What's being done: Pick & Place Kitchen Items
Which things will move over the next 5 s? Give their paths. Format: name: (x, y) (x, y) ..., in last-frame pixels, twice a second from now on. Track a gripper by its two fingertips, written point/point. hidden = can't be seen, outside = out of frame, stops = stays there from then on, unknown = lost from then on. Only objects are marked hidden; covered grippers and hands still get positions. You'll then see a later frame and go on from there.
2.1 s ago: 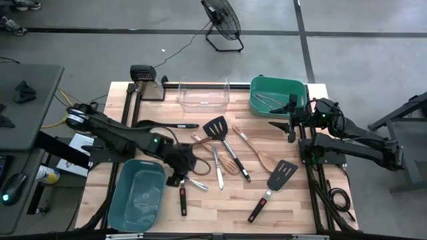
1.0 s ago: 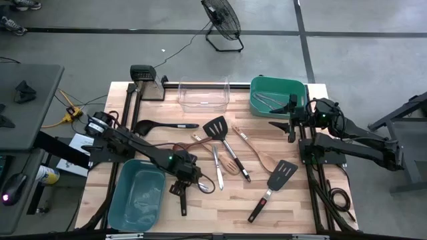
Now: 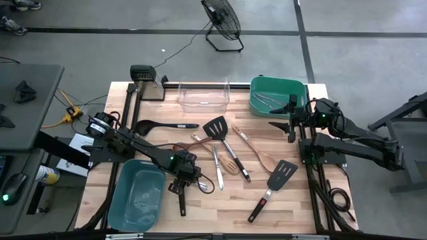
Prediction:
silver table knife: (189, 179) (189, 179) (189, 179) (188, 179) (188, 179) (189, 180) (206, 166) (223, 148) (235, 128) (241, 117) (244, 114)
robot's left gripper: (191, 172)/(186, 182) (189, 174)/(185, 182) (187, 176)/(185, 181) (186, 179)/(185, 180) (187, 179)/(186, 181) (190, 180)/(189, 181) (206, 166)/(205, 168) (226, 146)/(226, 148) (238, 126)/(238, 128) (244, 116)/(244, 118) (246, 114)/(246, 115)

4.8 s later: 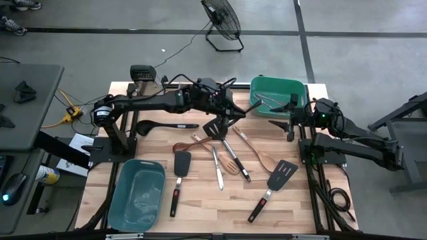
robot's right gripper: (268, 120)/(269, 111) (268, 119)/(268, 111) (264, 113)/(265, 107) (263, 113)/(262, 106) (255, 119)/(253, 104) (249, 114)/(248, 102) (249, 108)/(248, 98) (245, 107)/(245, 102) (245, 109)/(245, 107) (243, 110)/(243, 108) (249, 100)/(249, 99)

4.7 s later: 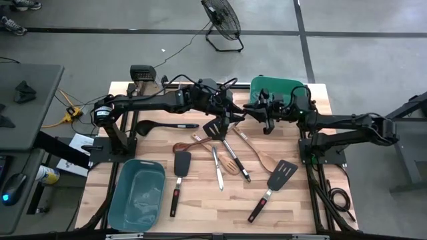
silver table knife: (244, 115) (254, 111) (264, 107) (270, 105) stops
robot's left gripper: (244, 112)/(245, 119) (244, 109)/(245, 116) (241, 96)/(243, 102) (241, 96)/(243, 102) (240, 97)/(242, 103) (240, 97)/(242, 103) (239, 99)/(241, 104) (234, 100)/(236, 105) (224, 110)/(228, 115) (224, 131)/(224, 138) (224, 144)/(220, 150)
robot's right gripper: (244, 108)/(243, 106) (252, 96)/(253, 95) (260, 84)/(261, 82) (262, 87)/(263, 85) (265, 93)/(265, 92) (267, 94)/(268, 93) (266, 95)/(268, 92) (266, 94)/(270, 89) (266, 91)/(272, 85) (269, 92)/(274, 86) (271, 95)/(276, 89)

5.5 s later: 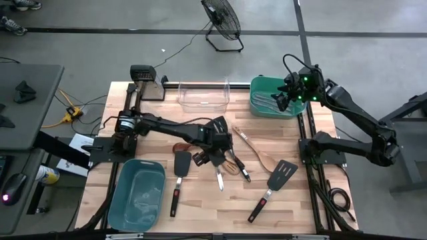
silver table knife: (218, 169) (218, 169) (218, 169) (218, 169) (217, 169) (217, 170) (219, 169) (222, 166) (227, 164) (237, 155) (254, 131)
robot's left gripper: (223, 153)/(213, 159) (222, 158)/(213, 162) (219, 160)/(211, 163) (219, 160)/(211, 164) (217, 162)/(211, 164) (215, 161)/(213, 162) (215, 161)/(214, 162) (219, 158)/(218, 159) (224, 156)/(223, 157) (232, 147)/(231, 148) (246, 126)/(245, 127)
robot's right gripper: (271, 95)/(276, 89) (271, 95)/(276, 89) (271, 95)/(276, 89) (271, 96)/(276, 90) (271, 96)/(276, 90) (271, 96)/(276, 90) (271, 96)/(276, 90) (271, 96)/(276, 90) (271, 96)/(276, 90) (274, 95)/(279, 89) (279, 93)/(285, 86)

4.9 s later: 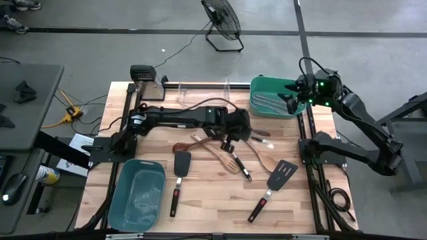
silver table knife: (252, 138) (266, 105) (270, 77) (279, 79) (279, 80) (280, 81) (280, 81) (280, 79) (279, 76) (277, 74) (275, 72)
robot's left gripper: (244, 131)/(244, 133) (254, 106)/(254, 107) (261, 79)/(262, 81) (273, 81)/(273, 83) (274, 82)/(274, 84) (275, 84)/(275, 86) (275, 85)/(275, 87) (274, 84)/(275, 86) (273, 82)/(274, 88) (262, 75)/(264, 82) (247, 71)/(249, 77)
robot's right gripper: (278, 94)/(283, 87) (287, 86)/(293, 78) (292, 81)/(299, 75) (276, 96)/(278, 86) (270, 95)/(270, 85) (261, 97)/(260, 87) (261, 92)/(260, 88) (261, 91)/(260, 89) (260, 90)/(260, 88) (265, 82)/(266, 80) (267, 81)/(267, 81)

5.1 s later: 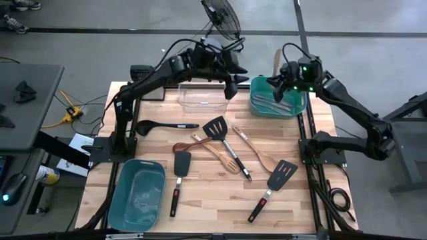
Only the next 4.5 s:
silver table knife: (275, 71) (275, 71) (281, 79) (279, 86) (277, 92) (275, 99) (274, 101) (274, 101) (274, 103) (273, 105)
robot's left gripper: (247, 71)/(248, 77) (241, 77)/(243, 83) (237, 83)/(238, 89) (236, 85)/(237, 91) (238, 91)/(239, 97) (235, 101)/(236, 106) (240, 110)/(240, 116) (247, 110)/(248, 116) (246, 108)/(247, 113) (240, 108)/(242, 114)
robot's right gripper: (267, 80)/(267, 80) (272, 81)/(272, 81) (282, 87)/(282, 87) (284, 99)/(284, 99) (286, 104)/(286, 104) (286, 107)/(286, 107) (287, 109)/(287, 109) (287, 109)/(287, 109) (286, 108)/(287, 106) (282, 102)/(287, 97)

